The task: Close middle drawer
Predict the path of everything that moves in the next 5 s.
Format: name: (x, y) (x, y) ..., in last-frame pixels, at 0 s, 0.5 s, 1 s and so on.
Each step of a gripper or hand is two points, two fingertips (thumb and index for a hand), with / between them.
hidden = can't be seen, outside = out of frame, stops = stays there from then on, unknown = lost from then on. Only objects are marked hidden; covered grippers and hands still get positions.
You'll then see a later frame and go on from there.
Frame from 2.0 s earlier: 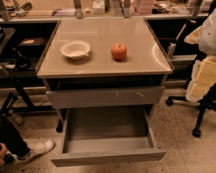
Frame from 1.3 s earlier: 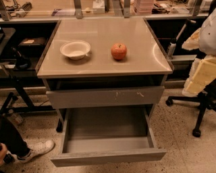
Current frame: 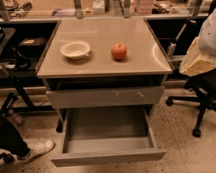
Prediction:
robot gripper: (180, 68)/(181, 72) (176, 90)/(177, 95) (165, 124)/(166, 129) (156, 142)/(158, 146) (156, 146)/(157, 150) (145, 160)/(147, 165) (140, 170)/(141, 172) (138, 170)/(139, 172) (132, 169)/(133, 172) (132, 168)/(133, 172) (132, 165)/(133, 168)
human hand: outside (1, 127)/(8, 123) (1, 120)/(5, 117) outside (3, 123)/(12, 120) (10, 123)/(20, 120) outside (1, 123)/(5, 120) (3, 121)/(12, 118) (3, 115)/(13, 112) (4, 109)/(13, 106)

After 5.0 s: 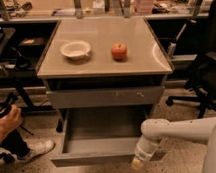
gray wooden drawer: (107, 135) (107, 134) (107, 132) (107, 131) (107, 128) (107, 126) (107, 124) (107, 123) (106, 122) (106, 121) (106, 120)
robot gripper: (132, 165)/(133, 168) (132, 160)/(134, 163) (132, 155)/(133, 159) (131, 152)/(133, 156) (130, 147)/(132, 150) (131, 145)/(133, 149) (130, 139)/(132, 143) (131, 133)/(133, 138) (131, 132)/(133, 136) (130, 129)/(132, 133) (130, 127)/(131, 131)
human hand: (4, 109)/(13, 106) (4, 114)/(12, 110) (0, 130)/(2, 128) (5, 118)/(14, 115) (11, 110)/(20, 109) (7, 111)/(16, 109) (3, 117)/(12, 115) outside (2, 117)/(9, 115) (3, 112)/(12, 110) (4, 108)/(13, 107)

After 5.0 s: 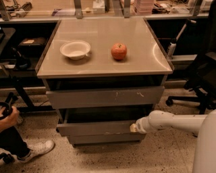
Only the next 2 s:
robot gripper: (130, 127)/(131, 131) (131, 122)/(132, 126) (131, 117)/(132, 121) (133, 117)/(133, 121) (137, 120)/(138, 124)
human hand: (4, 108)/(13, 107) (4, 103)/(13, 102) (5, 99)/(13, 97) (1, 114)/(9, 111) outside

